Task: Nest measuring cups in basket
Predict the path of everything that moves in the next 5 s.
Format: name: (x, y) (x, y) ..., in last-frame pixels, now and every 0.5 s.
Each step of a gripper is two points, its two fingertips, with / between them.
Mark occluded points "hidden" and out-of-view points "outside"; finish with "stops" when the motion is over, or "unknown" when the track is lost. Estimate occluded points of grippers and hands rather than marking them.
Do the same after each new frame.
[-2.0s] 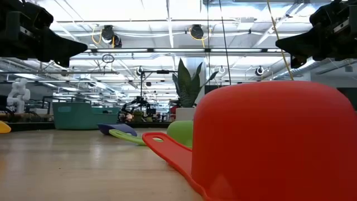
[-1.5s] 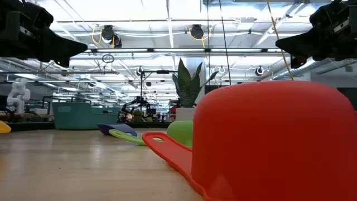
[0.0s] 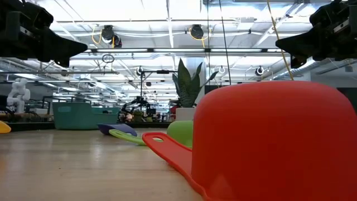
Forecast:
robot's right gripper: (280, 44)/(280, 44) (280, 44)/(280, 44) (280, 44)/(280, 44) (280, 43)/(280, 43) (284, 39)/(284, 39) (296, 51)/(296, 51) outside/(348, 89) outside/(348, 121) (355, 125)/(334, 119) (348, 124)/(330, 118) (335, 136)/(325, 129)

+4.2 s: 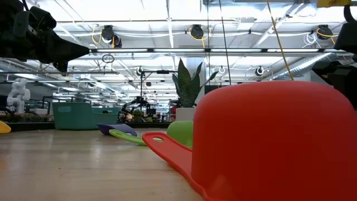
orange measuring cup: hidden hidden hidden hidden (268, 94) (260, 87) (248, 76) (235, 65) (217, 66) (192, 61) (180, 40)
robot's left gripper: (89, 53)/(89, 53) (89, 53)/(89, 53) (89, 53)/(89, 53) (90, 48)/(90, 48) (99, 49)/(96, 45) (139, 40)/(134, 35) (201, 41)/(204, 32) (232, 47)/(239, 40) (233, 43)/(233, 43) (192, 41)/(192, 41) (178, 12)/(178, 12)
robot's right gripper: (354, 125)/(334, 119) (341, 127)/(326, 119) (333, 135)/(328, 132) (322, 115)/(322, 115) (261, 68)/(261, 68) (230, 40)/(230, 40) (226, 27)/(226, 27) (223, 24)/(223, 24) (223, 19)/(223, 22) (234, 20)/(235, 24) (224, 34)/(227, 37)

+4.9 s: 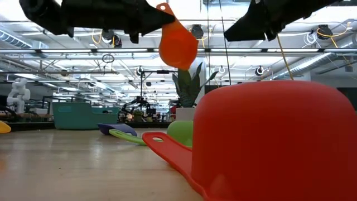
orange measuring cup: (177, 42) (191, 30) (194, 23) (202, 27) (216, 44) (241, 77) (267, 104) (269, 105) hidden hidden hidden
robot's left gripper: (176, 19)/(176, 18) (189, 3)/(189, 3) outside outside outside outside outside outside outside outside outside
robot's right gripper: (227, 35)/(230, 38) (212, 36)/(216, 39) (211, 40)/(214, 42) (217, 33)/(217, 33) (233, 43)/(233, 43) (264, 87)/(264, 87) (288, 100)/(288, 100) (290, 101)/(291, 102) (293, 104)/(293, 105) stops

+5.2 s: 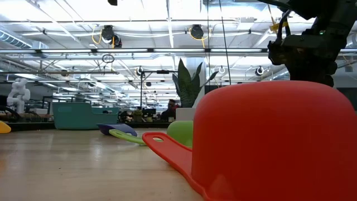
robot's left gripper: outside (160, 2)/outside (178, 33)/(184, 30) (192, 61)/(199, 62) (198, 98)/(206, 101) (197, 122)/(206, 125) (200, 123)/(206, 124) (202, 121)/(208, 122) (203, 121)/(207, 122) (207, 105)/(210, 104) (221, 82)/(223, 79)
robot's right gripper: (290, 103)/(292, 105) (265, 86)/(267, 90) (256, 60)/(258, 65) (256, 57)/(257, 62) (258, 56)/(259, 61) (259, 54)/(260, 60) (259, 54)/(260, 60) (259, 54)/(260, 60) (259, 54)/(260, 60) (252, 39)/(253, 46) outside/(255, 2)

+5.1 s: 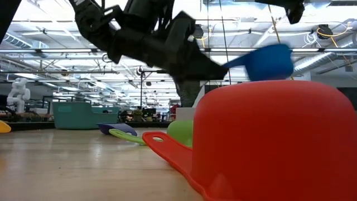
blue measuring cup: (264, 63) (270, 65) (267, 74) (269, 78) (271, 82) (271, 85) hidden hidden hidden hidden hidden
robot's left gripper: (225, 75)/(227, 71) (225, 80)/(229, 78) (225, 79)/(229, 77) (226, 85)/(230, 83) (229, 88)/(234, 85) (229, 91)/(233, 89) (227, 93)/(234, 89) (227, 90)/(234, 87) (223, 73)/(230, 67) (201, 45)/(204, 36) (179, 18)/(167, 3)
robot's right gripper: outside/(256, 1) outside outside outside outside outside outside outside outside outside/(251, 7) (234, 11)/(235, 20)

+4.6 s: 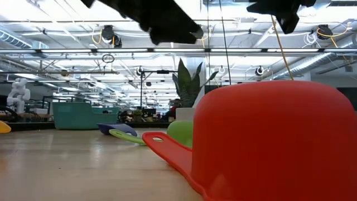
red measuring cup: (264, 149) (264, 149) (264, 149) (261, 148) (246, 146) (230, 143) (226, 143) stops
yellow measuring cup: (2, 127) (2, 127) (2, 127) (2, 127) (4, 124) (14, 124) (25, 131) (25, 133) (22, 133) (20, 130) (18, 128)
robot's left gripper: (197, 39)/(198, 29) (170, 14)/outside outside (130, 13)/(91, 3) (142, 85)/(105, 102) (146, 109)/(110, 142) (137, 84)/(99, 116) (155, 104)/(124, 133) (123, 93)/(79, 130) (142, 101)/(106, 132) (138, 116)/(114, 133)
robot's right gripper: (249, 3)/(249, 12) (229, 8)/(230, 19) outside outside outside/(356, 137) (316, 134)/(315, 134) (320, 138)/(319, 138) stops

